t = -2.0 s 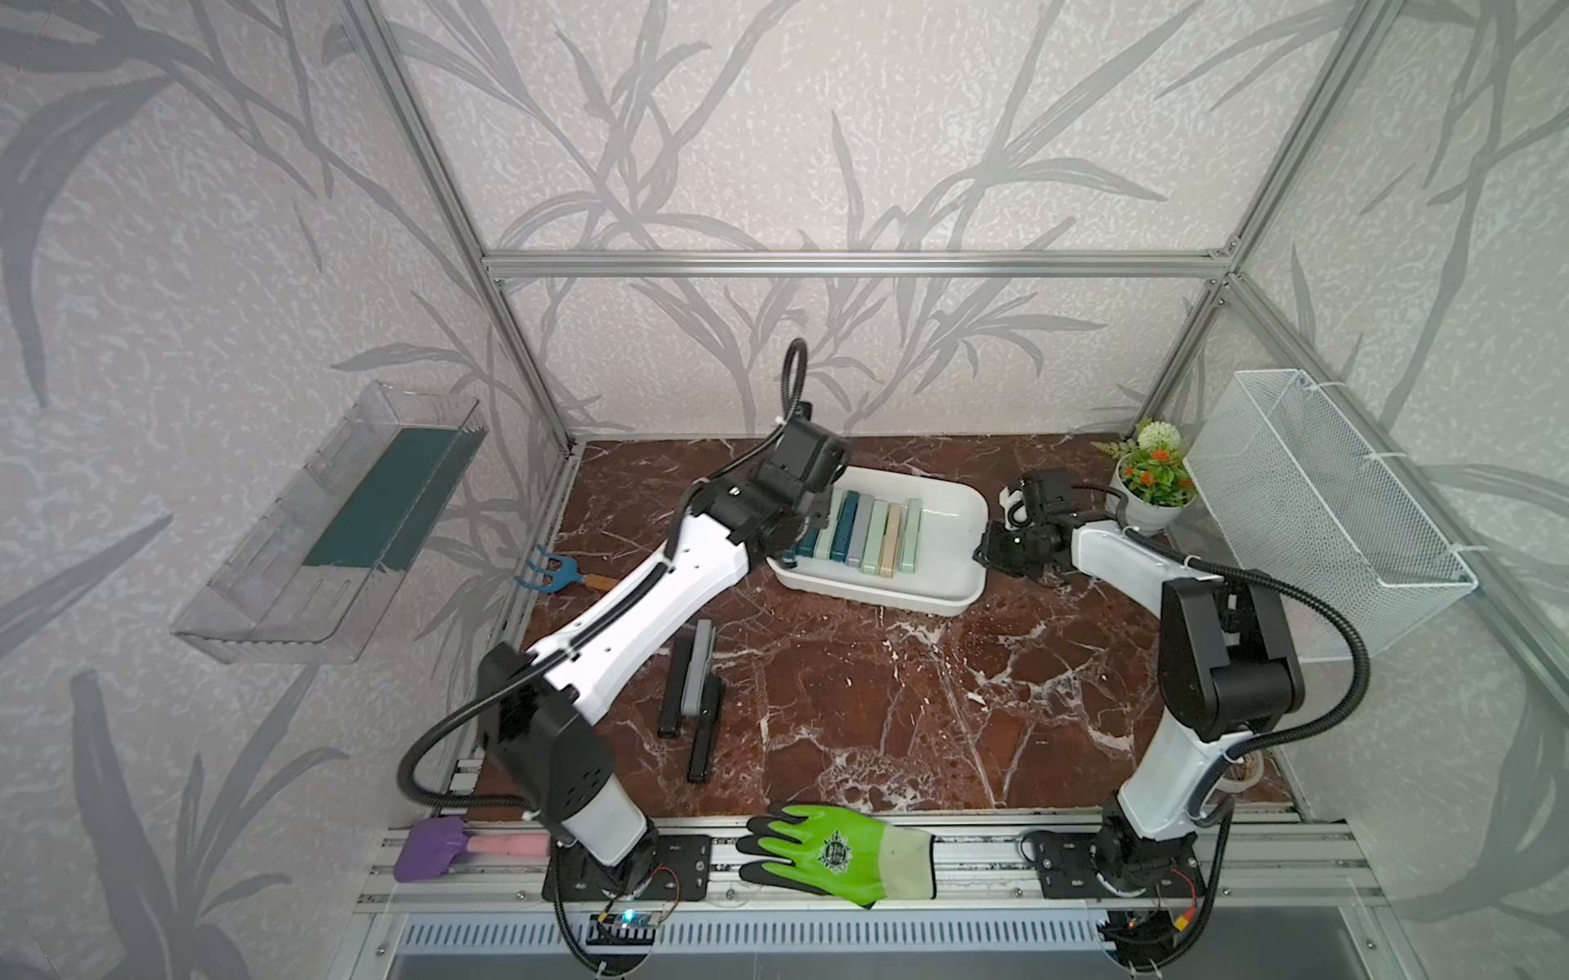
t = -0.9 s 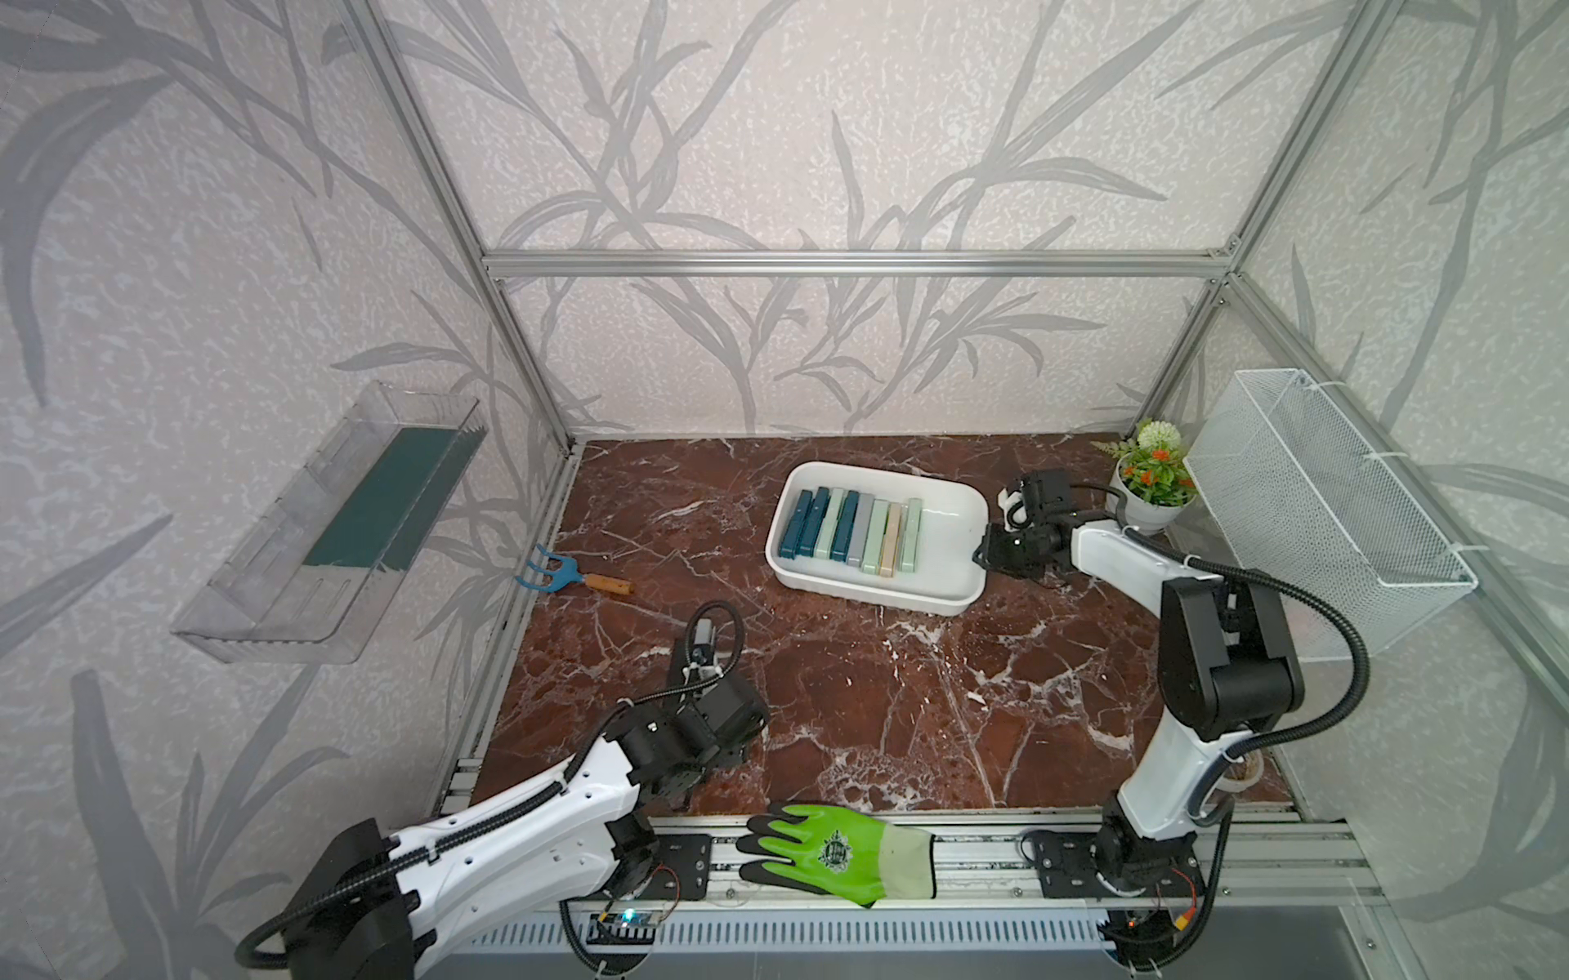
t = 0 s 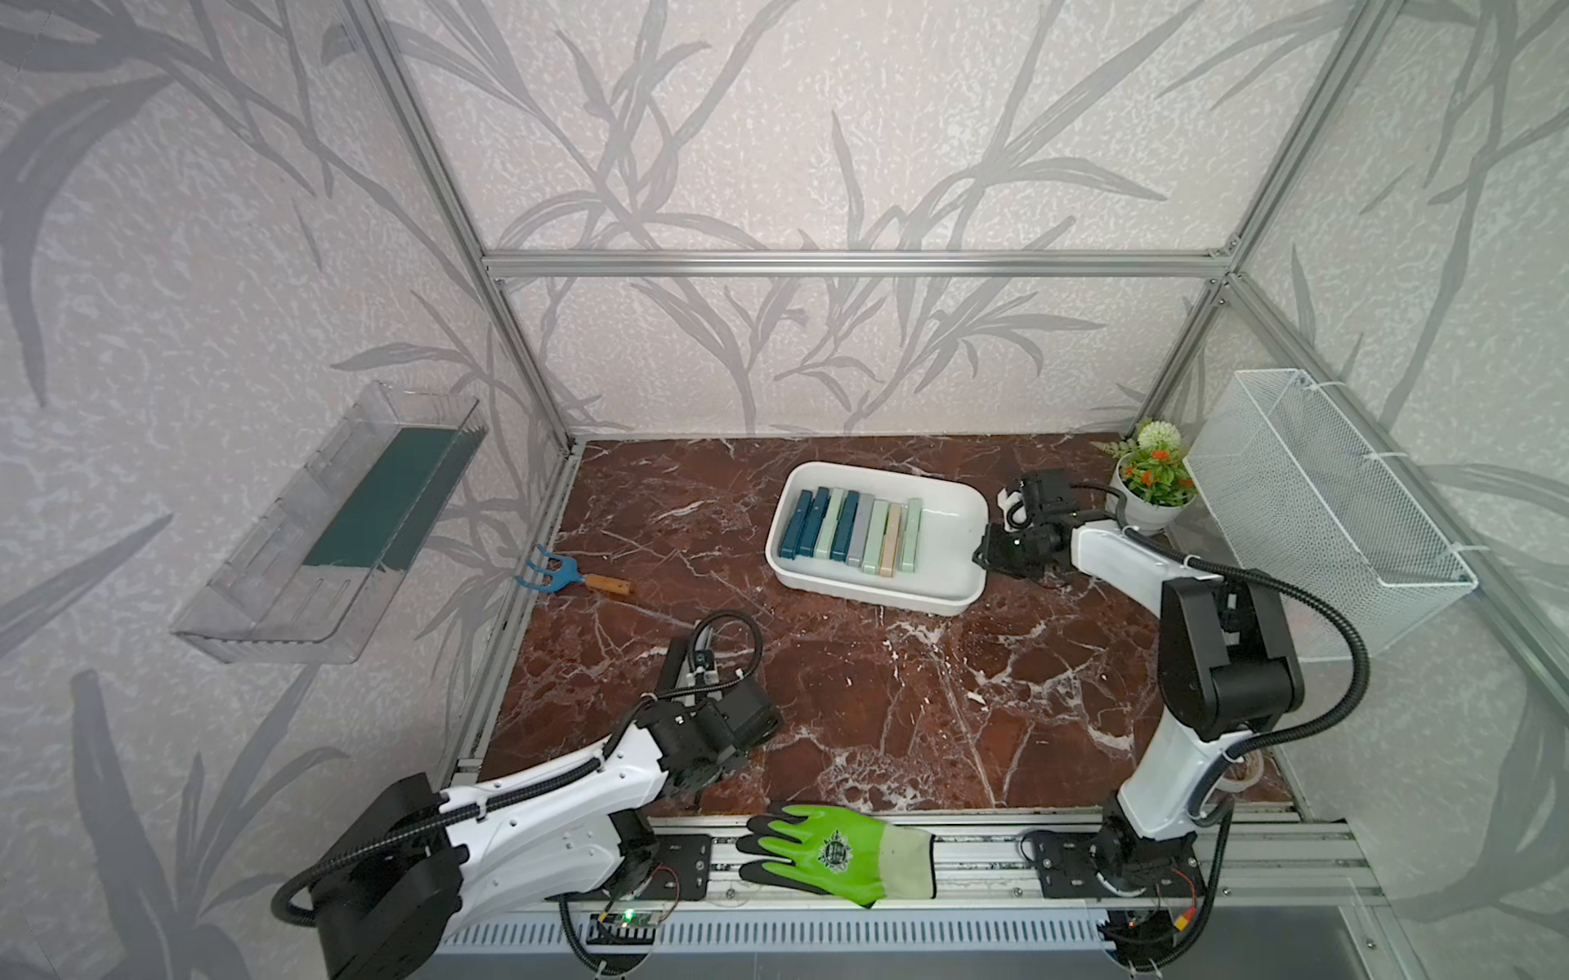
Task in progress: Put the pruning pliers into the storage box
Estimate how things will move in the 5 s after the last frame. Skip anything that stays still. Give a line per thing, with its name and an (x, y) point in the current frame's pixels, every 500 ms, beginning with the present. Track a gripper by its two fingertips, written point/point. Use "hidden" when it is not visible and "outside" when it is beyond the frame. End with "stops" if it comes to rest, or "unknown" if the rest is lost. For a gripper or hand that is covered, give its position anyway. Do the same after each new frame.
black pruning pliers: hidden (721, 730) hidden hidden (925, 530) (932, 539) stops
left gripper: (701, 742)/(721, 747) (729, 710)/(751, 715) (849, 576)/(870, 580) (905, 529)/(924, 533) (917, 540)/(936, 543) (921, 549)/(942, 551) (919, 550)/(944, 552) (907, 545)/(936, 547) (878, 518)/(906, 521) (768, 534)/(795, 534) (697, 659)/(728, 663)

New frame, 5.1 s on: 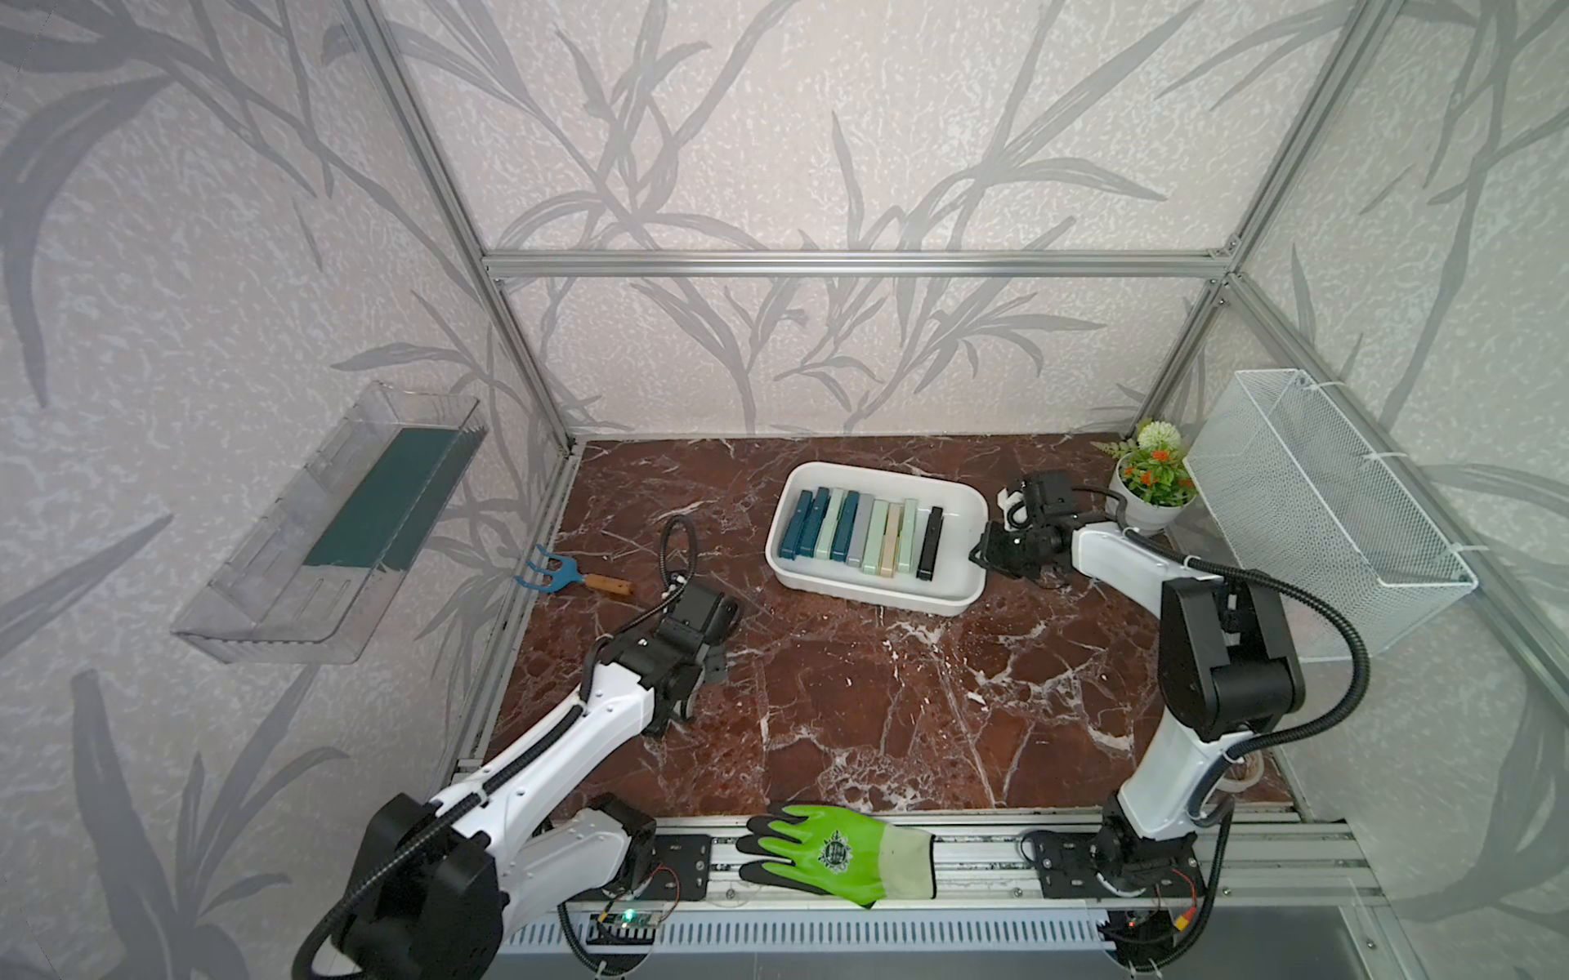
grey pruning pliers: hidden hidden hidden (709, 671) (721, 666) (736, 652) (780, 586) (884, 534) (931, 525) (938, 533) (941, 542)
left gripper: (689, 676)/(721, 681) (692, 687)/(721, 692) (695, 682)/(721, 689) (702, 678)/(723, 683) (716, 669)/(736, 674) (731, 655)/(751, 660) (773, 596)/(793, 599) (876, 546)/(896, 551) (924, 538)/(944, 541) (930, 546)/(950, 548) (931, 554)/(951, 557)

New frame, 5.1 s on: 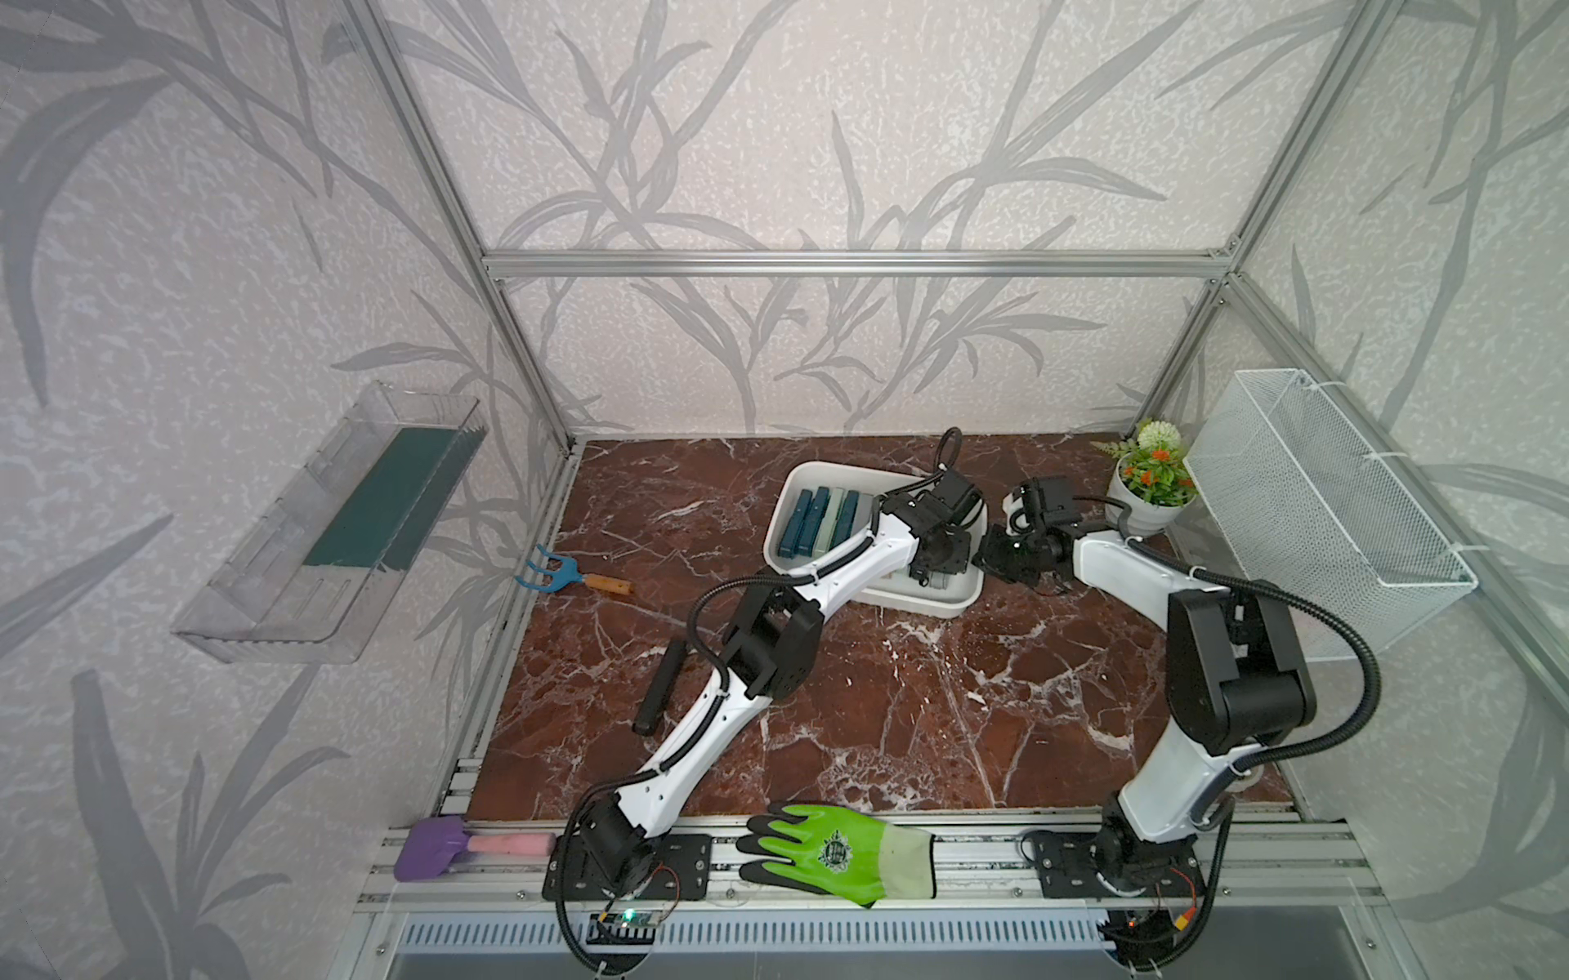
left gripper: (932, 556)/(951, 559) (932, 558)/(951, 561) (931, 558)/(955, 560) (930, 552)/(957, 555) (925, 530)/(952, 532) (858, 492)/(885, 494) (783, 516)/(810, 513) (748, 527)/(775, 523) (762, 534)/(785, 530) (771, 540)/(791, 537) (733, 543)/(761, 537)
right gripper: (973, 561)/(988, 541) (973, 561)/(988, 541) (972, 561)/(987, 541) (971, 561)/(985, 541) (971, 559)/(985, 540) (966, 546)/(980, 528) (943, 543)/(950, 522) (930, 546)/(935, 524) (926, 543)/(932, 525) (924, 541)/(932, 524) (930, 525)/(937, 503)

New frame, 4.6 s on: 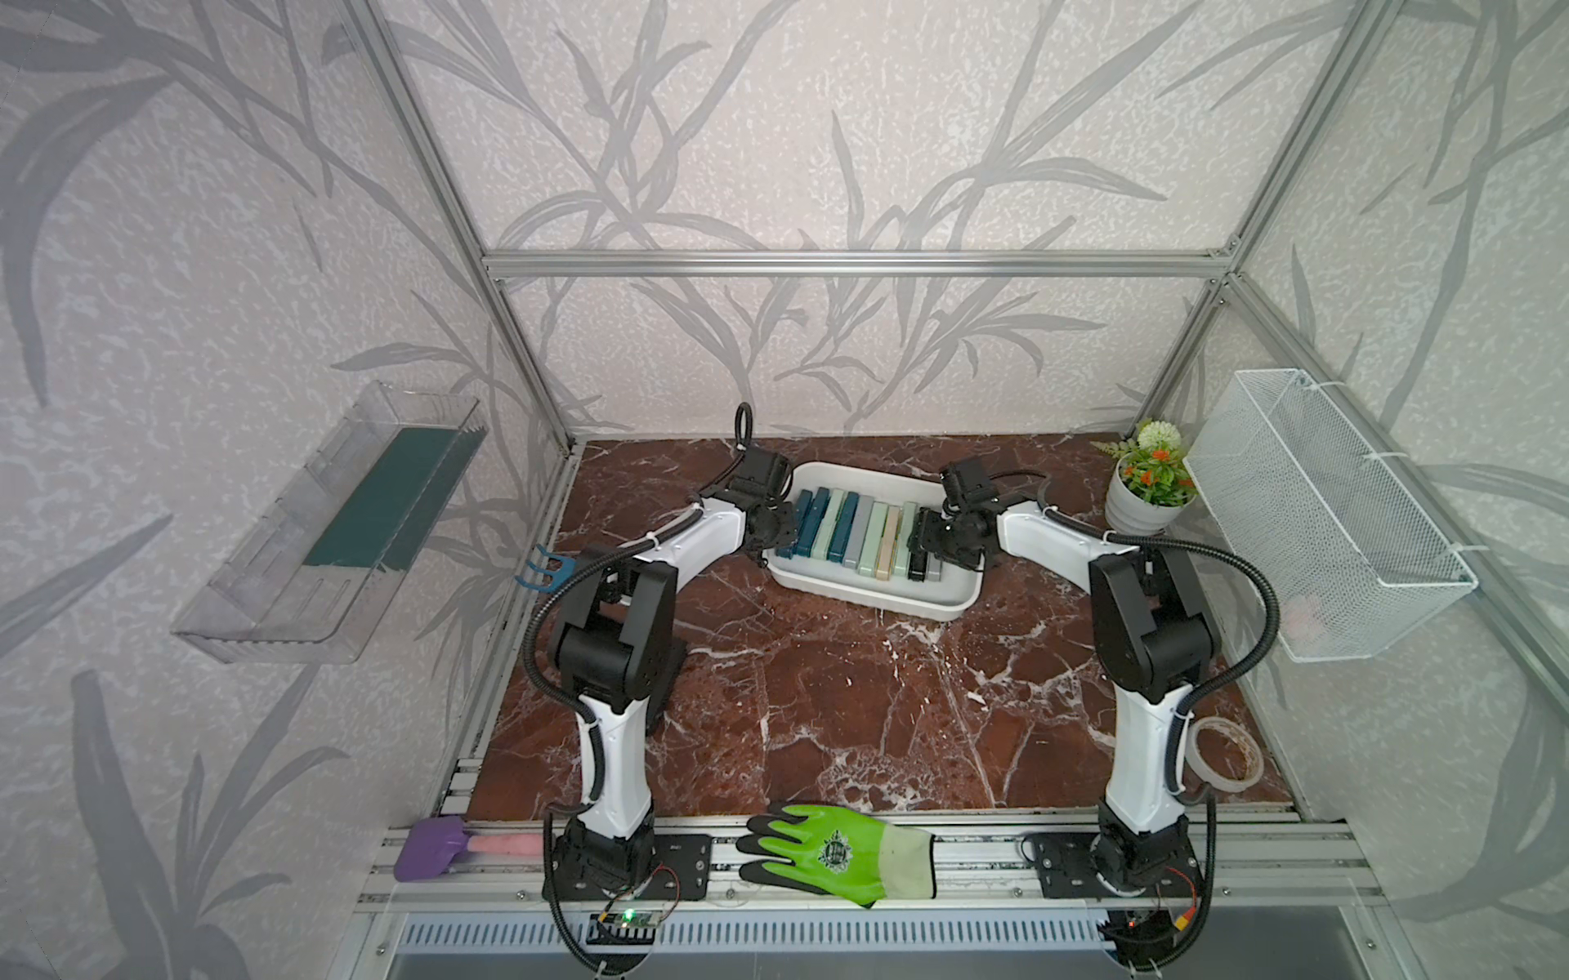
black pruning pliers: (659, 686) (659, 686) (659, 686) (659, 686) (659, 686) (659, 686) (659, 686) (661, 679) (676, 632) (796, 522) (898, 504)
left gripper: (772, 541)/(792, 539) (718, 544)/(750, 537) (677, 679)/(713, 666) (669, 669)/(709, 654) (660, 677)/(697, 674) (654, 682)/(691, 686) (652, 683)/(684, 690) (654, 674)/(678, 682) (669, 628)/(690, 635) (789, 524)/(809, 530) (889, 506)/(909, 510)
right gripper: (924, 541)/(932, 524) (932, 519)/(939, 495) (956, 554)/(966, 527) (951, 549)/(966, 527) (950, 545)/(965, 526) (954, 539)/(969, 523) (957, 538)/(972, 523) (959, 539)/(974, 525) (962, 542)/(976, 528) (975, 545)/(987, 533) (990, 546)/(1002, 533)

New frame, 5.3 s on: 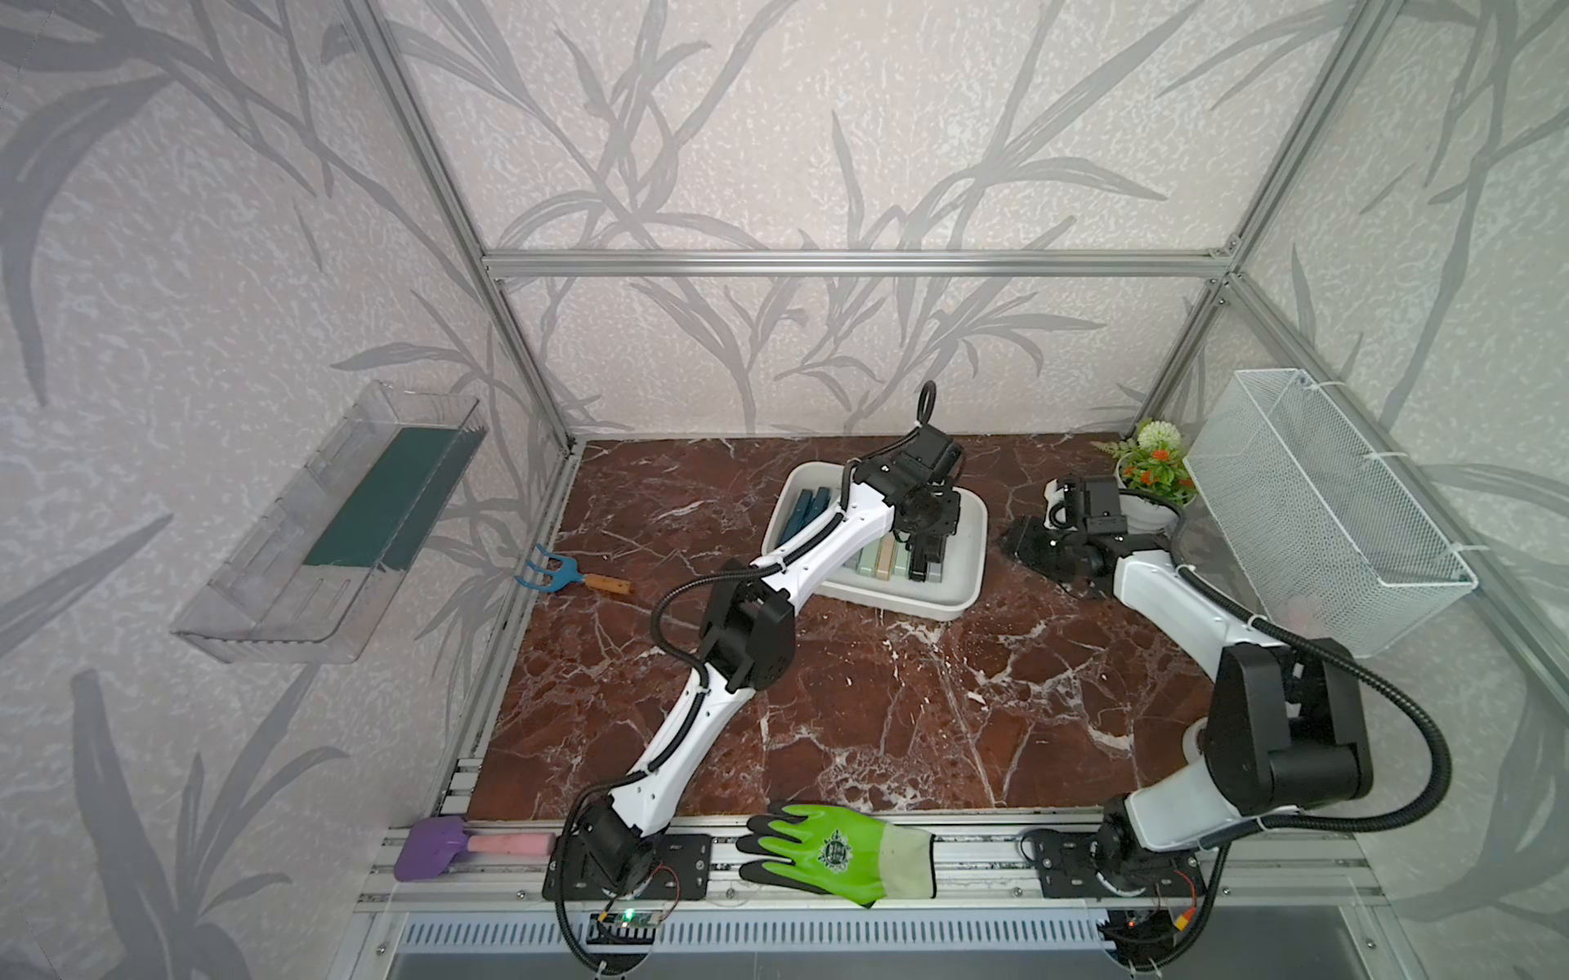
black pruning pliers: (937, 527) (950, 535) (953, 549) stops
left gripper: (927, 527)/(946, 529) (942, 535)/(961, 538) (943, 549)/(963, 552) (944, 554)/(966, 556) (941, 551)/(971, 556) (951, 524)/(978, 527) (831, 480)/(858, 483) (676, 572)/(707, 570) (642, 645)/(678, 645) (628, 648)/(667, 648) (647, 604)/(684, 602)
right gripper: (1000, 546)/(1012, 532) (1001, 547)/(1013, 532) (1002, 548)/(1014, 534) (1003, 549)/(1015, 534) (1003, 549)/(1015, 534) (1000, 551)/(1015, 537) (1010, 549)/(1022, 532) (1037, 572)/(1047, 547) (1046, 608)/(1055, 584) (1032, 610)/(1039, 586) (1008, 608)/(1016, 586)

